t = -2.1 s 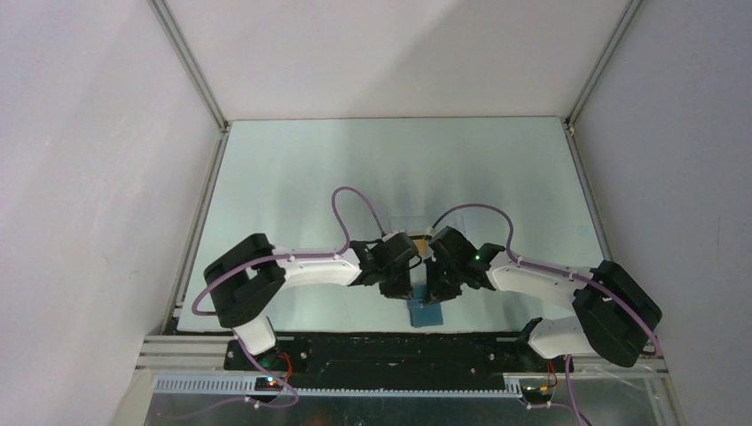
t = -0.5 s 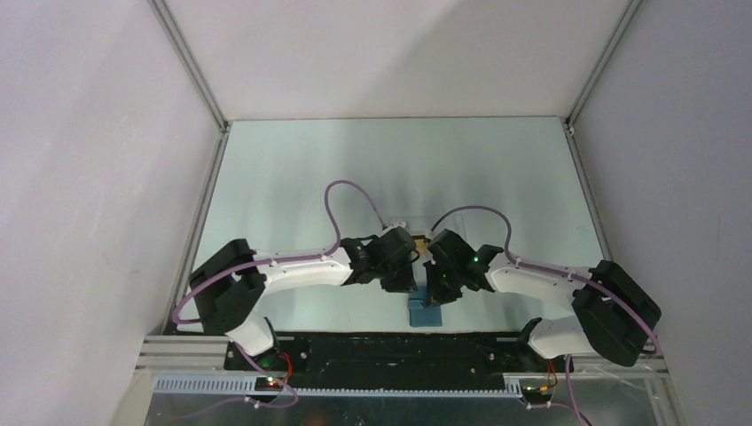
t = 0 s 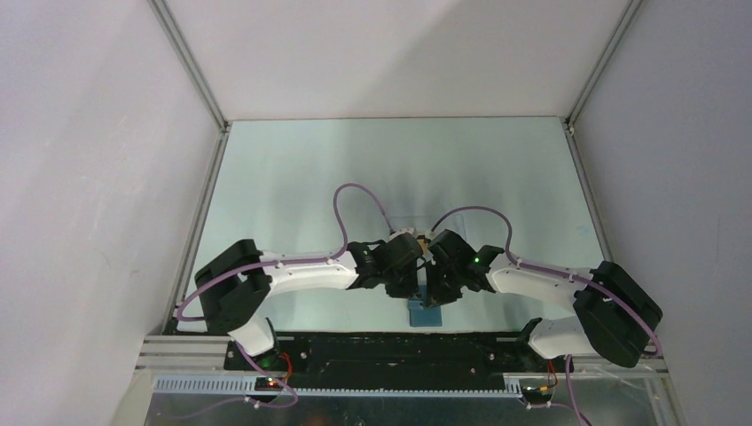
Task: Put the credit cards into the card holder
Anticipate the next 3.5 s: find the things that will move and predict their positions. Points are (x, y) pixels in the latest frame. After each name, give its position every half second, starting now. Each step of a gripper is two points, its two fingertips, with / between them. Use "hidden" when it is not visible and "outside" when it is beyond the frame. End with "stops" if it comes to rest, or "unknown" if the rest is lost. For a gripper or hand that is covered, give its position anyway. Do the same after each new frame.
robot's left gripper: (419, 296)/(420, 296) (421, 302)/(421, 302) (419, 305)/(419, 305) (418, 305)/(418, 305) (418, 306)/(418, 306) (411, 302)/(417, 301) (339, 241)/(361, 231) (251, 225)/(279, 209)
robot's right gripper: (425, 306)/(425, 306) (425, 306)/(425, 306) (425, 306)/(425, 306) (425, 306)/(425, 306) (425, 306)/(425, 306) (423, 302)/(429, 302) (450, 249)/(480, 254) (500, 223)/(531, 233)

